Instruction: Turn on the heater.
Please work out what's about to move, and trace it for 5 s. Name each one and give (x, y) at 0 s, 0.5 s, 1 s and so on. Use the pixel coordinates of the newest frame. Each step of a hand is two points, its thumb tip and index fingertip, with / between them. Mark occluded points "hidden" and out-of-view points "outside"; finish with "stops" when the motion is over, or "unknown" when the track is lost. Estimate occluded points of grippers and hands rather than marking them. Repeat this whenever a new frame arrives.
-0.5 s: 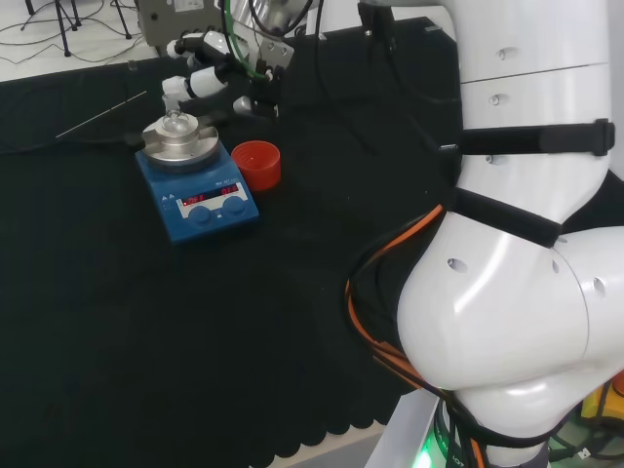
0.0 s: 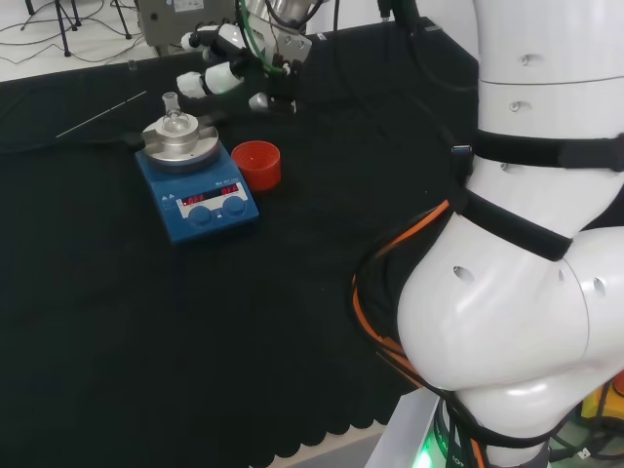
white multi-fingered robot hand: (255, 101)/(183, 85) (269, 117)/(208, 106) (282, 132)/(233, 127) (292, 146)/(252, 147) (288, 155)/(250, 163) (281, 164)/(245, 175) (270, 171)/(237, 184) (260, 178)/(233, 199) (256, 185)/(235, 208) (252, 191)/(233, 216) (252, 194)/(237, 222)

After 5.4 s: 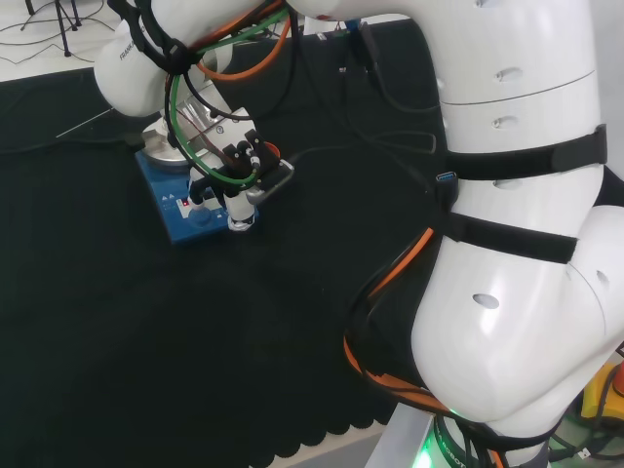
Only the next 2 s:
white multi-fingered robot hand: (253, 196)/(239, 224) (253, 196)/(240, 225) (253, 197)/(240, 226) (255, 198)/(241, 227) (254, 177)/(237, 206)

